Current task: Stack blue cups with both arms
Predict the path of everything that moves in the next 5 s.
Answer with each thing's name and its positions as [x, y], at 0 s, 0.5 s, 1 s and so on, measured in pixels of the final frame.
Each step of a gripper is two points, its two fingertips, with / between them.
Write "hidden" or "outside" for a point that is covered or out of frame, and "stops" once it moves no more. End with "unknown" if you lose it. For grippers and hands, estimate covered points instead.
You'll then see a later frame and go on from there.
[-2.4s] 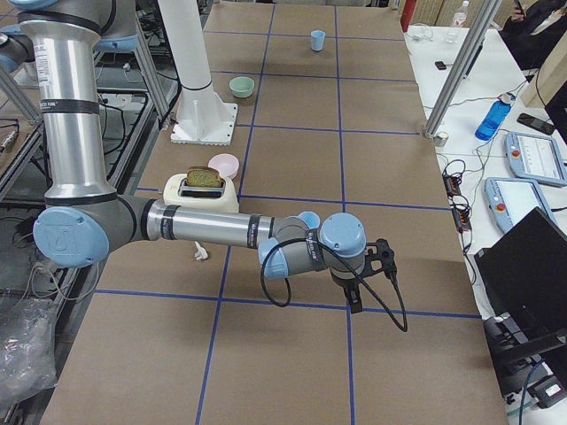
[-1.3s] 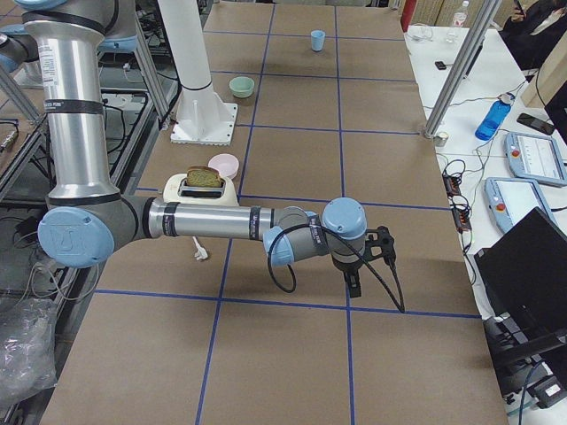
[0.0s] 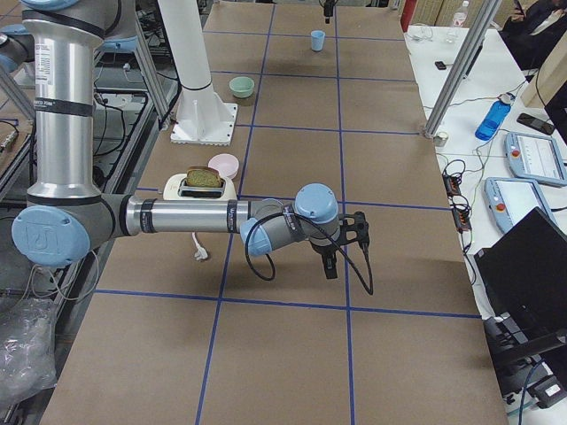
light blue cup: [317, 41] [317, 41] [317, 41] [317, 41] [319, 40] [324, 40] [328, 40] [319, 58] [312, 71] [311, 74] [309, 77]
robot's left gripper: [330, 17]/[326, 24] [330, 22]/[326, 29] [325, 27]/[321, 34] [323, 32]/[318, 38] [321, 38]/[319, 39] [324, 39]/[324, 39] [329, 37]/[329, 37] [319, 57]/[319, 57] [312, 70]/[311, 71] [309, 75]/[309, 75] [309, 76]/[309, 76]
robot's right gripper: [328, 242]/[333, 272] [329, 241]/[334, 271] [329, 241]/[334, 271] [330, 241]/[334, 270] [331, 239]/[336, 269] [336, 231]/[340, 260] [339, 224]/[344, 251] [339, 220]/[343, 245] [332, 213]/[334, 238] [321, 216]/[323, 240] [313, 219]/[316, 242]

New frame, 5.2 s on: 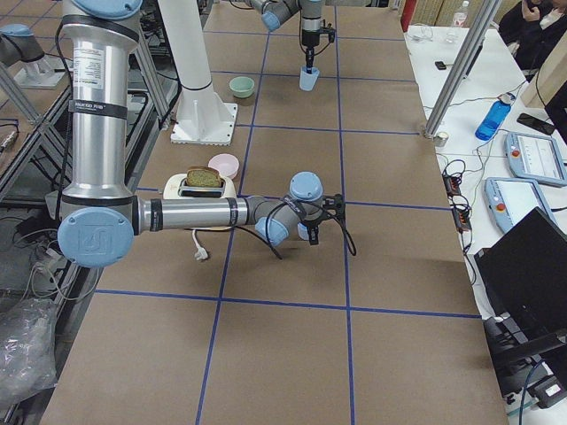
light blue cup: [308, 79] [307, 83] [307, 88] [306, 101] [306, 114] [304, 118] stops
light blue cup: [308, 226] [309, 220] [310, 214] [326, 194] [341, 173] [346, 163] [348, 157] [344, 143] [333, 121] [321, 108] [311, 99]
robot's left gripper: [308, 76]/[308, 76] [308, 76]/[308, 76] [306, 84]/[306, 85] [306, 100]/[306, 100] [306, 111]/[306, 111] [305, 115]/[305, 115] [304, 116]/[304, 117] [310, 98]/[309, 104] [327, 60]/[324, 67] [338, 36]/[333, 41] [340, 25]/[335, 30]
robot's right gripper: [312, 220]/[315, 241] [311, 231]/[311, 235] [314, 221]/[314, 222] [336, 192]/[336, 193] [344, 175]/[345, 176] [346, 173]/[346, 173] [347, 168]/[347, 168] [350, 149]/[350, 150] [335, 123]/[335, 124] [318, 108]/[318, 108] [309, 104]/[309, 104]

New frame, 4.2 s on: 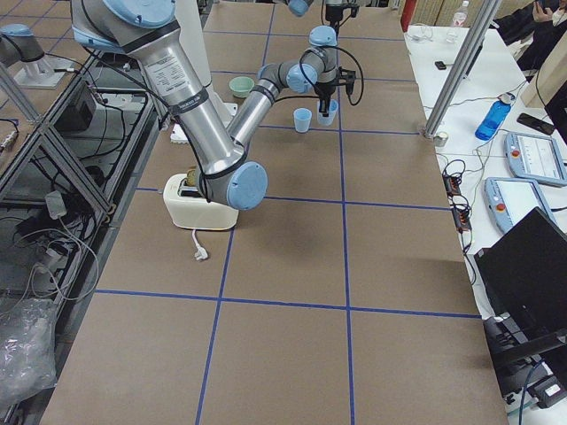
light blue cup: [327, 112] [316, 103] [309, 101] [305, 104] [303, 108] [302, 113] [302, 118] stops
robot's left gripper: [333, 47]/[329, 52] [340, 28]/[335, 34] [339, 24]/[334, 29] [339, 24]/[334, 29] [338, 24]/[334, 29] [338, 24]/[334, 29] [338, 23]/[332, 28] [336, 14]/[330, 19] [334, 3]/[328, 8] outside/[325, 1] outside
robot's right gripper: [325, 116]/[325, 117] [313, 103]/[313, 104] [306, 105]/[306, 106] [303, 108]/[303, 109] [302, 109]/[302, 109] [304, 109]/[303, 111] [318, 102]/[316, 115] [347, 130]/[351, 148] [353, 181]/[360, 203] [349, 231]/[357, 258] [354, 269]/[363, 299]

